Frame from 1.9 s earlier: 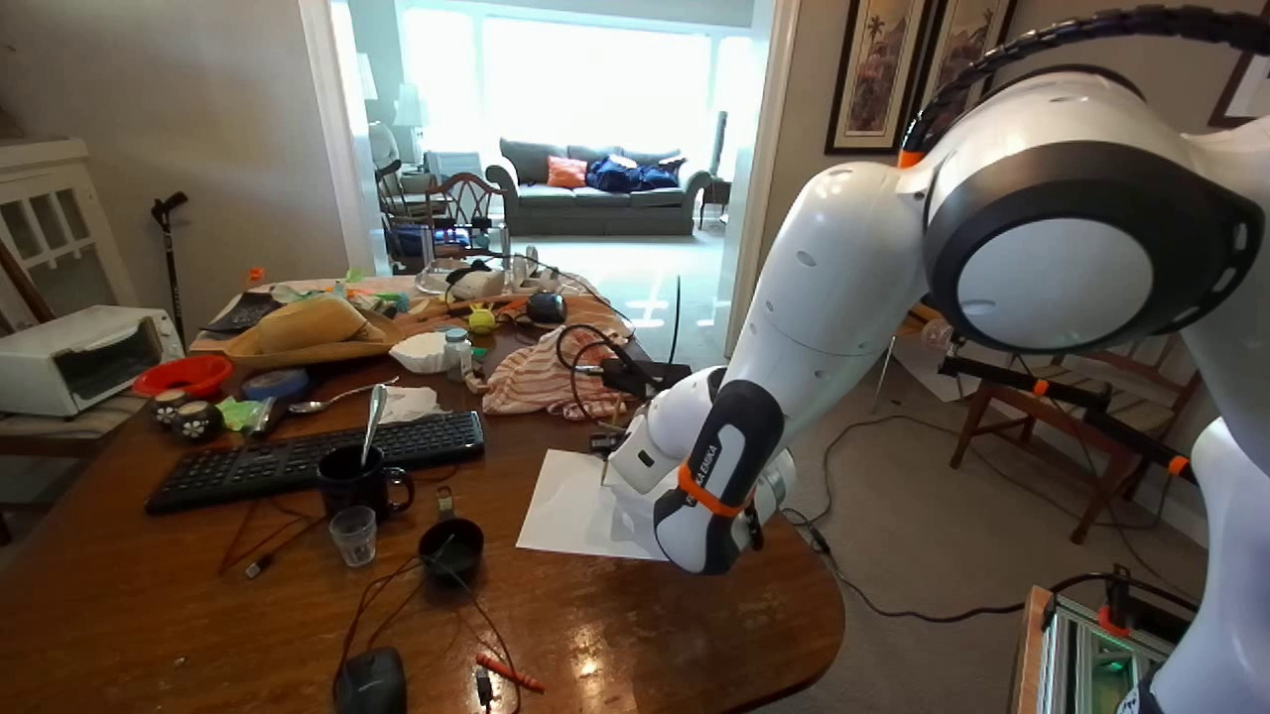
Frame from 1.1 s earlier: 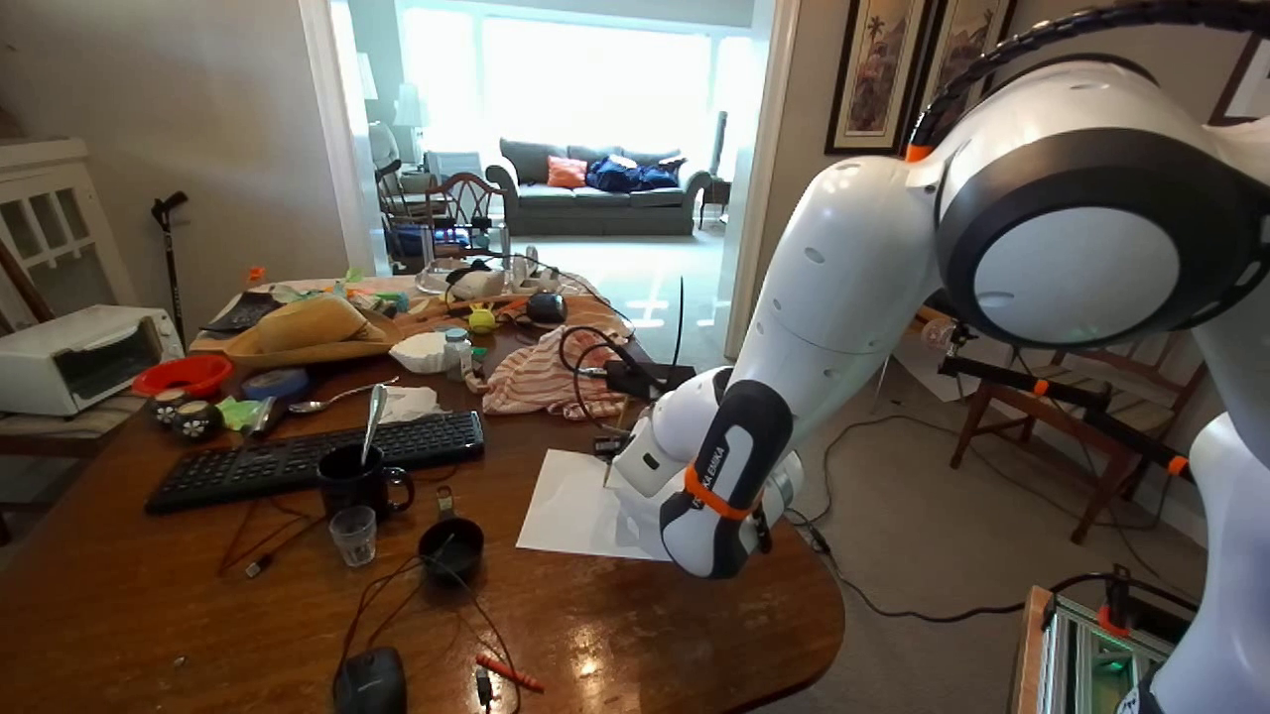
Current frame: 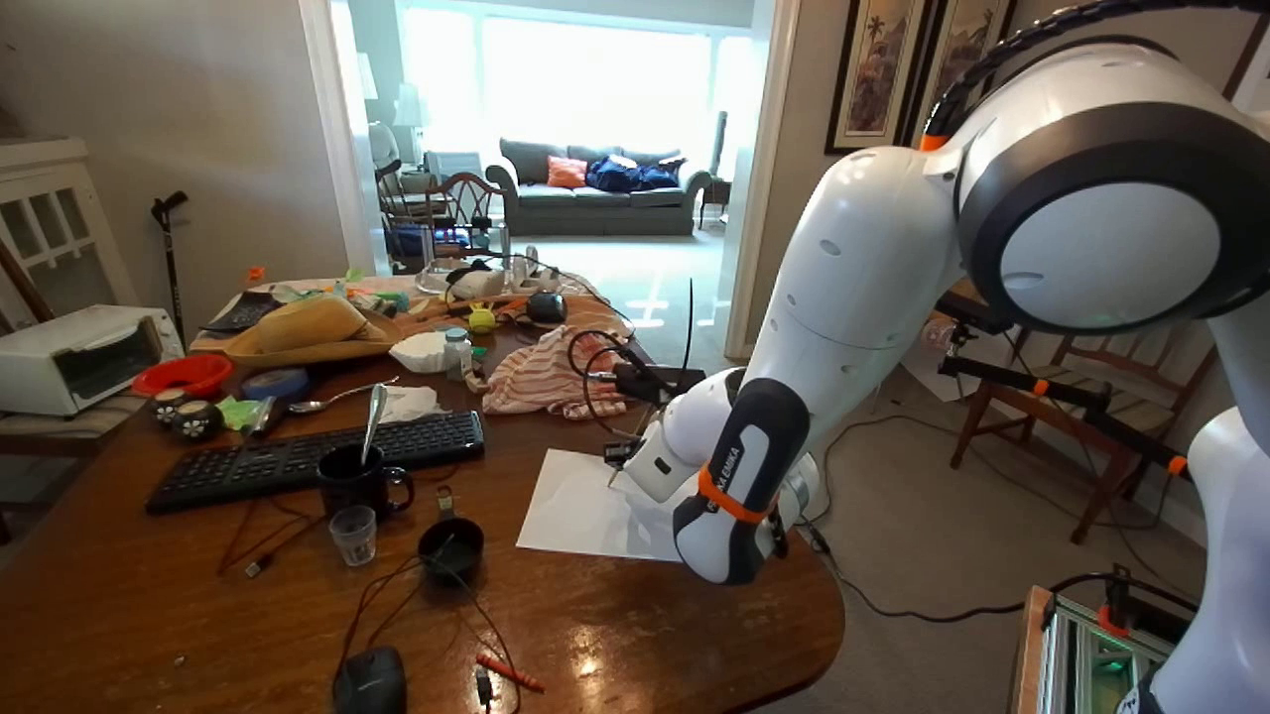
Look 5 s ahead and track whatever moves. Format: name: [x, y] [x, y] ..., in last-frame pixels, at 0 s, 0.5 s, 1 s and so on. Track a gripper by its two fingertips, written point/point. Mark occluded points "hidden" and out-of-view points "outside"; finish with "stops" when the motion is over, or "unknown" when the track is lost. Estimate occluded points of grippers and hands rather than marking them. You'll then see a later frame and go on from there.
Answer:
yellow pencil: [631, 446] [638, 448] [639, 449] [639, 450] [639, 450] [642, 450] [645, 450] [647, 450] [651, 448] [662, 445] [675, 442]
white sheet of paper: [617, 506] [617, 506] [617, 506] [617, 506] [617, 506] [617, 506] [617, 506] [617, 506] [622, 503] [633, 499] [647, 496]
gripper: [618, 468]/[623, 468] [626, 469]/[630, 469] [618, 472]/[623, 472] [618, 474]/[623, 474] [622, 469]/[626, 469] [626, 466]/[630, 466] [628, 467]/[632, 467] [630, 470]/[635, 470] [633, 468]/[637, 468] [648, 462]/[653, 462] [660, 463]/[664, 463]

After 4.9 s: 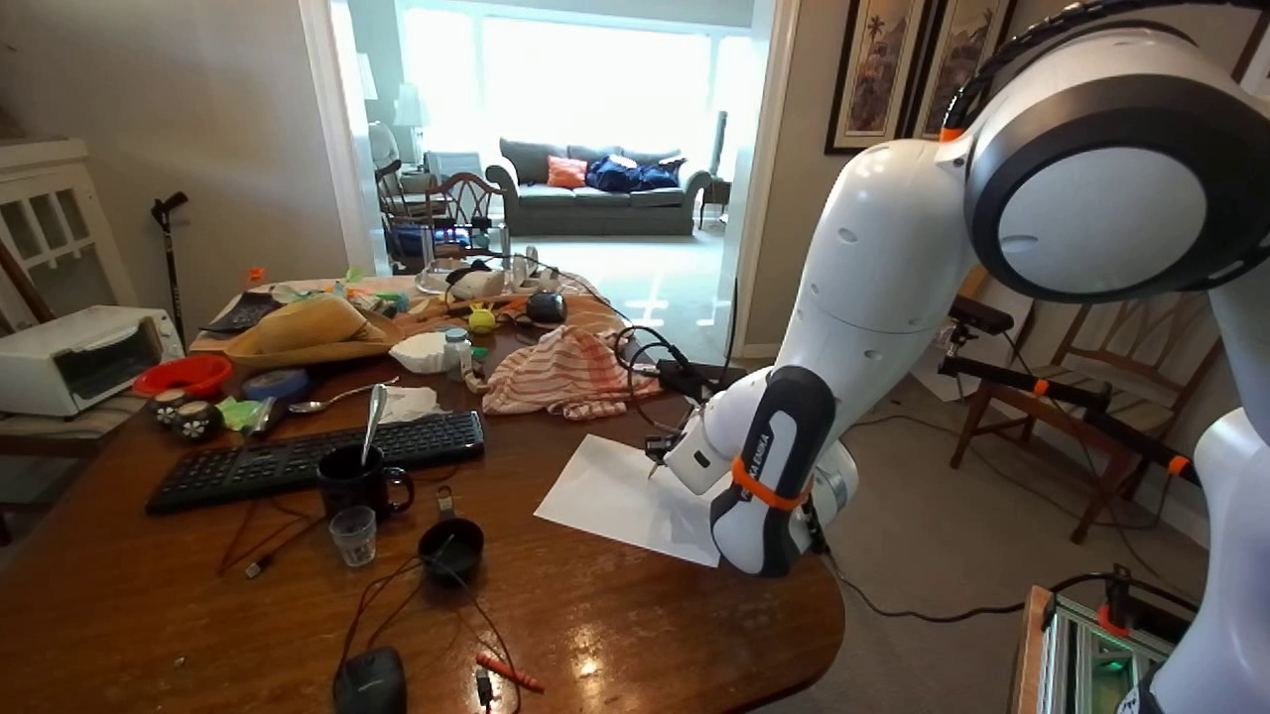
yellow pencil: [673, 442] [689, 443] [696, 446] [696, 462] [696, 477] [694, 492] [680, 500] stops
gripper: [658, 463]/[663, 463] [675, 465]/[679, 465] [681, 466]/[686, 466] [683, 467]/[687, 467] [692, 479]/[696, 479] [694, 507]/[699, 508] [679, 517]/[689, 517] [654, 508]/[697, 513] [625, 474]/[684, 476] [618, 447]/[675, 438] [626, 432]/[677, 411]

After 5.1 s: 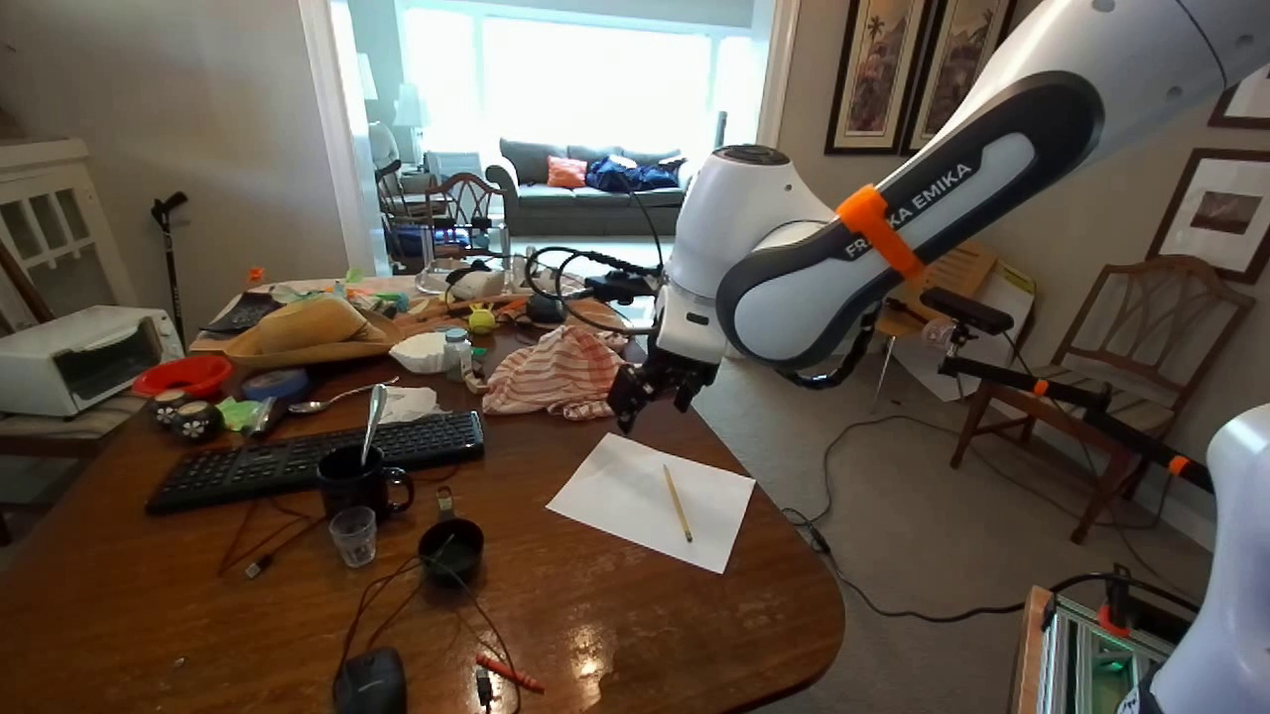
gripper: [626, 430]/[677, 409] [627, 430]/[678, 409] [653, 407]/[701, 390] [657, 410]/[708, 398] [651, 430]/[703, 418] [659, 444]/[711, 430] [662, 469]/[715, 456] [666, 489]/[718, 475] [657, 492]/[709, 480] [654, 497]/[702, 486] [650, 494]/[683, 487]

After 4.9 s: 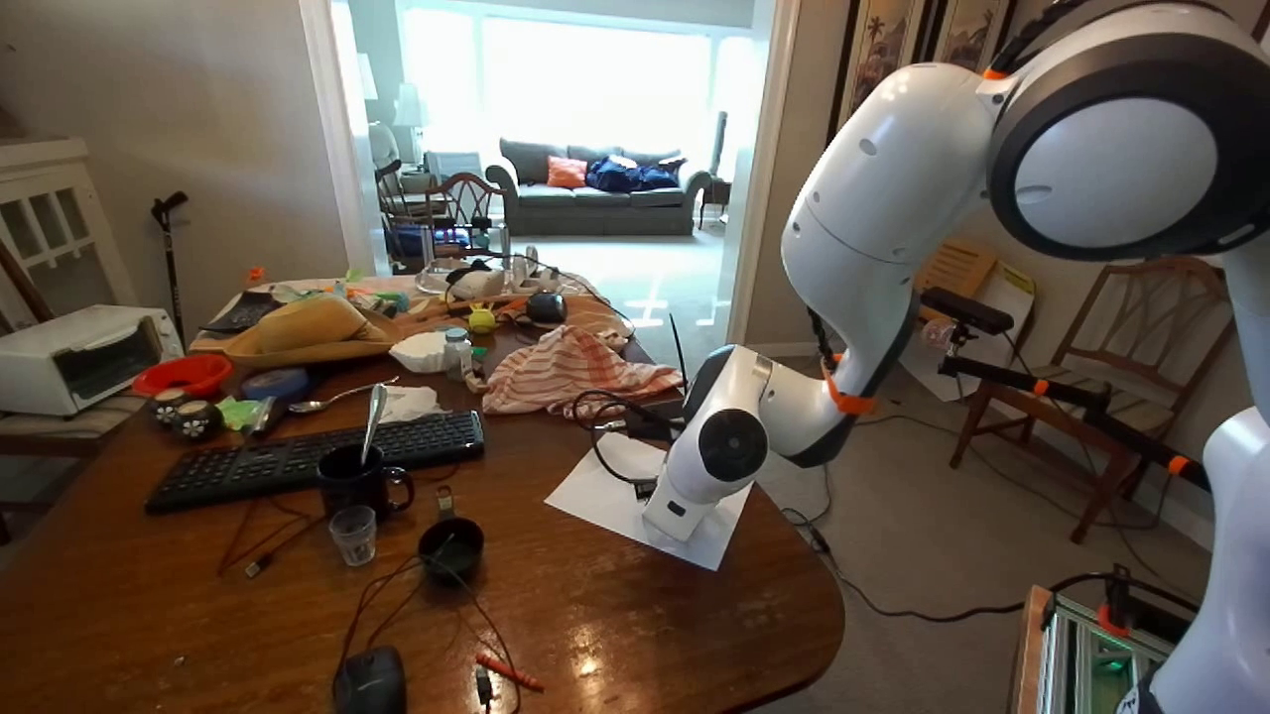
gripper: [653, 494]/[686, 487] [647, 491]/[675, 486] [652, 487]/[669, 484] [650, 487]/[672, 483] [646, 489]/[673, 484] [641, 490]/[668, 485] [645, 489]/[661, 485] [646, 489]/[662, 486] [652, 489]/[657, 488] [649, 486]/[654, 485] [665, 480]/[670, 479]

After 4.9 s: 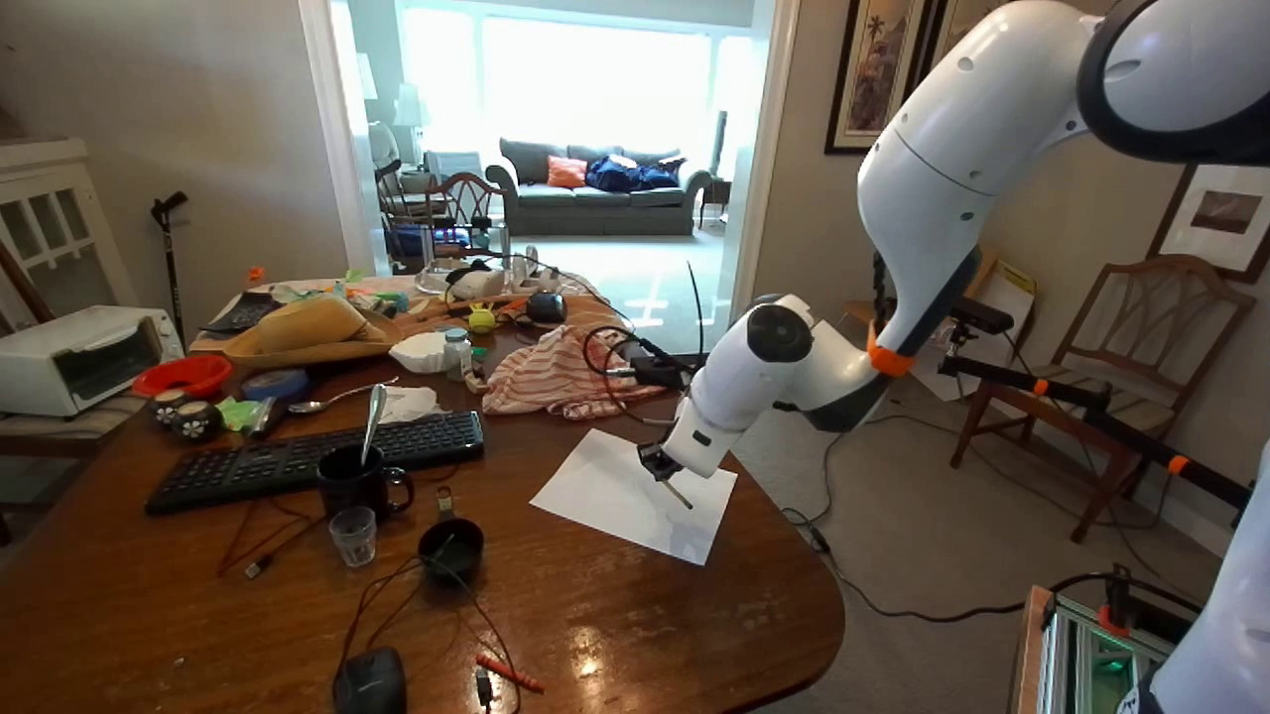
yellow pencil: [667, 484] [713, 535] [690, 522] [683, 530] [689, 499] [703, 424] [701, 370] [668, 386] [672, 409] [674, 409] [679, 440]
gripper: [656, 476]/[661, 475] [705, 530]/[710, 529] [681, 511]/[686, 511] [669, 533]/[674, 534] [679, 506]/[683, 510] [696, 429]/[700, 434] [696, 368]/[699, 372] [661, 403]/[665, 408] [676, 425]/[679, 429] [674, 423]/[678, 427] [679, 452]/[683, 455]

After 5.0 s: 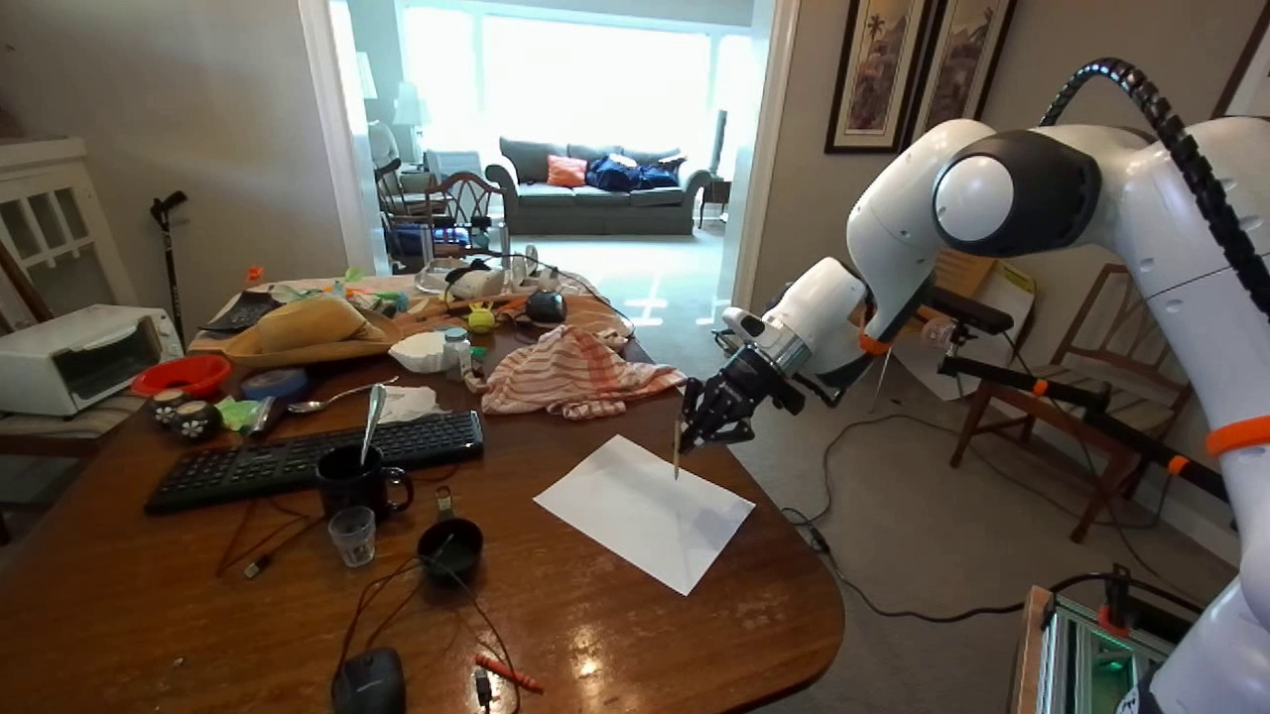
yellow pencil: [679, 440] [673, 466] [677, 475] [679, 482] [679, 482] [677, 482] [681, 484] [681, 484] [687, 481] [696, 474] [701, 472]
gripper: [679, 452]/[683, 455] [674, 475]/[678, 479] [679, 483]/[683, 487] [680, 488]/[684, 491] [680, 489]/[684, 492] [679, 486]/[682, 490] [682, 488]/[685, 491] [682, 488]/[686, 492] [689, 481]/[692, 485] [700, 475]/[704, 478] [707, 470]/[710, 473]

